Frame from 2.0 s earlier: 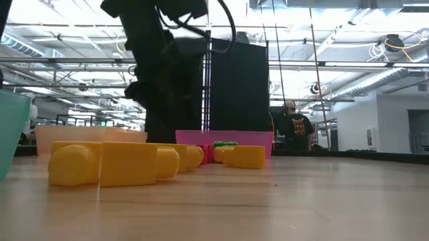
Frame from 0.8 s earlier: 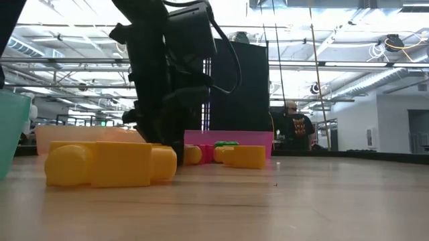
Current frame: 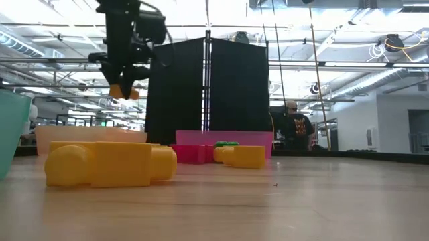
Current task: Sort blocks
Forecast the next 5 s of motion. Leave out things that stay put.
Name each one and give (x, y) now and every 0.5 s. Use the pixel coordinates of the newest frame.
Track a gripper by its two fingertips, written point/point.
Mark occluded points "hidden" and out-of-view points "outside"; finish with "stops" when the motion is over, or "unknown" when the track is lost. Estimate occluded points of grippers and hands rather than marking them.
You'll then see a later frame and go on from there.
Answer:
yellow block: (124, 92) (122, 128) (121, 142) stops
yellow block: (146, 159) (146, 159) (146, 159) (146, 159) (146, 159) (146, 159) (146, 159) (146, 159) (146, 159) (148, 159) (163, 135)
robot's left gripper: (118, 96)/(125, 99) (103, 99)/(117, 105) (141, 97)/(150, 82) (154, 67)/(124, 44) (157, 120)/(105, 125) (173, 131)/(117, 144) (174, 124)/(126, 136) (167, 135)/(118, 145) (170, 160)/(116, 170) (166, 172)/(118, 179) (190, 140)/(157, 149)

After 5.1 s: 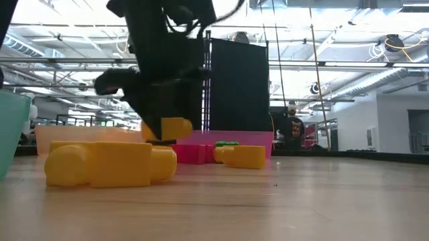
yellow block: (166, 129) (149, 96) (115, 102) (110, 132) (109, 144) stops
yellow block: (133, 164) (133, 164) (133, 164) (133, 164) (133, 164) (133, 164) (133, 164) (133, 164) (135, 164) (147, 163) (169, 160)
yellow block: (72, 164) (72, 164) (72, 164) (72, 164) (72, 164) (72, 164) (72, 164) (72, 164) (67, 163) (44, 158) (36, 163)
robot's left gripper: (190, 129)/(165, 137) (155, 93)/(158, 100) (117, 104)/(126, 109) (114, 115)/(125, 117) (142, 75)/(145, 60) (156, 27)/outside (132, 56)/(50, 42) (202, 73)/(137, 78) (172, 117)/(88, 126) (194, 143)/(121, 155) (196, 163)/(136, 176)

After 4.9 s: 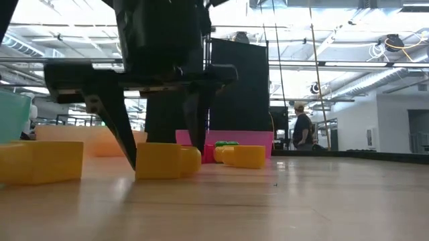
yellow block: (167, 161) (176, 159) (186, 157) (188, 157) (188, 157) (190, 154) (193, 150) (196, 146) (167, 108) (128, 93) (108, 129)
robot's left gripper: (200, 155)/(138, 168) (201, 161)/(166, 173) (179, 122)/(171, 124) (190, 118)/(174, 119) (207, 119)/(179, 124) (203, 144)/(169, 150) (202, 170)/(168, 177) (193, 163)/(180, 165) (183, 90)/(182, 89) (116, 105)/(120, 106) (96, 109)/(108, 113)

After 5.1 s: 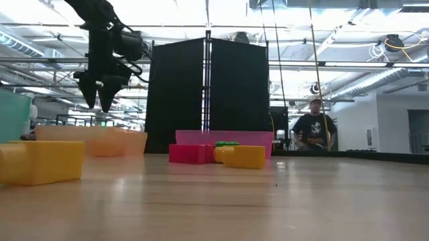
yellow block: (36, 163) (36, 163) (36, 163) (36, 163) (36, 163) (36, 163) (42, 162) (71, 158) (99, 155) stops
robot's left gripper: (93, 109)/(106, 113) (106, 98)/(111, 80) (108, 90)/(113, 69) (115, 93)/(119, 75) (113, 94)/(114, 77) (114, 94)/(115, 77) (113, 94)/(114, 78) (113, 94)/(113, 78) (119, 94)/(122, 82) (104, 108)/(121, 94) (94, 153)/(110, 149)
robot's right gripper: outside outside outside (53, 28)/(54, 29) (22, 74)/(22, 74) (23, 81)/(23, 81) outside (53, 170)/(53, 170) (148, 90)/(148, 90) outside outside

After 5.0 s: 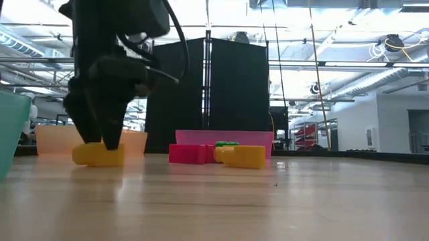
yellow block: (99, 155) (103, 153) (92, 106) (85, 122) (84, 145) stops
red block: (189, 154) (189, 154) (189, 154) (189, 154) (189, 154) (189, 154) (189, 154) (194, 154) (199, 154) (191, 155) (191, 155)
robot's left gripper: (94, 153)/(110, 149) (102, 163)/(108, 163) (99, 101)/(105, 101) (85, 104)/(94, 108) (128, 111)/(143, 106) (175, 111)/(174, 103) (186, 132)/(182, 133) (191, 150)/(187, 155) (193, 153)/(192, 155) (194, 121)/(194, 121) (194, 102)/(193, 100)

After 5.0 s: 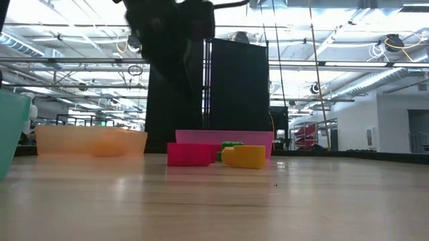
red block: (191, 155) (191, 155) (202, 153) (215, 151) (215, 151) (215, 153) (215, 155) (214, 151) (212, 139) hidden hidden
robot's left gripper: (194, 102)/(193, 100) (191, 119)/(190, 115) (185, 168)/(185, 175) (189, 150)/(189, 150) (171, 143)/(161, 144) (216, 120)/(197, 130) (226, 151)/(199, 166) (216, 160)/(200, 169) (213, 127)/(210, 128) (202, 105)/(208, 106) (197, 109)/(210, 109)

